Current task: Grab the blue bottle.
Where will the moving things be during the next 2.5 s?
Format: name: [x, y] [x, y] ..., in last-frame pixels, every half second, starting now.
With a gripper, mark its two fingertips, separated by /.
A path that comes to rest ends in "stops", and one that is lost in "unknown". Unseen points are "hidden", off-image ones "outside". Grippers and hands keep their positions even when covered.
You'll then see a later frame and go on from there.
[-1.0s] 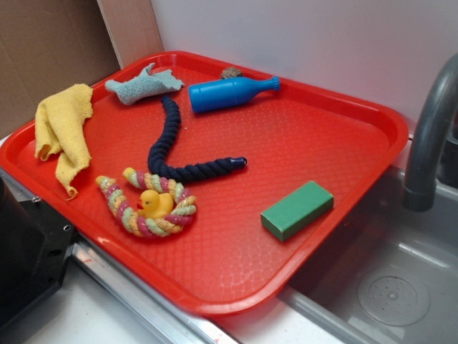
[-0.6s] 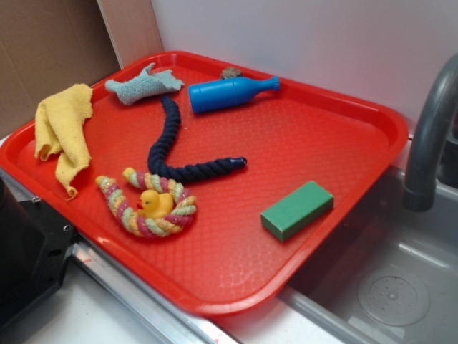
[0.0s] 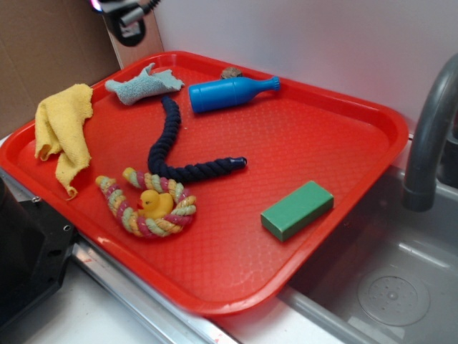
blue plastic bottle: [229, 93] [229, 94] [228, 97] [227, 100] [223, 102] [218, 102]
robot's right gripper: [106, 8]/[131, 29] [189, 38]/[201, 62] [208, 65]/[223, 85] [211, 89]/[225, 112] [223, 98]/[235, 120] [218, 77]/[226, 101]

